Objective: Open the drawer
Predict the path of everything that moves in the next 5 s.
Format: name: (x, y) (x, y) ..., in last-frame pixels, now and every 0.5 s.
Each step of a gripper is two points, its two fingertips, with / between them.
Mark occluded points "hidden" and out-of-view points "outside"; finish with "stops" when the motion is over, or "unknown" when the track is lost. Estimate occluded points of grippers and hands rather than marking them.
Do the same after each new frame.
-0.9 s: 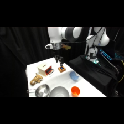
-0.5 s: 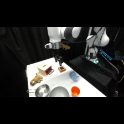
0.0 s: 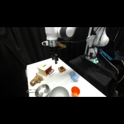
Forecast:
wooden drawer with red front: (45, 70) (45, 70) (45, 70) (45, 70) (45, 70) (45, 70) (45, 70) (45, 70) (46, 70) (47, 71) (49, 73)
black robot gripper: (53, 60)/(56, 64) (52, 63)/(55, 67) (52, 65)/(55, 69) (52, 67)/(55, 71) (52, 69)/(55, 73) (51, 71)/(54, 75) (50, 72)/(54, 76) (51, 73)/(54, 77) (51, 74)/(55, 79) (53, 76)/(57, 82) (55, 78)/(60, 84)

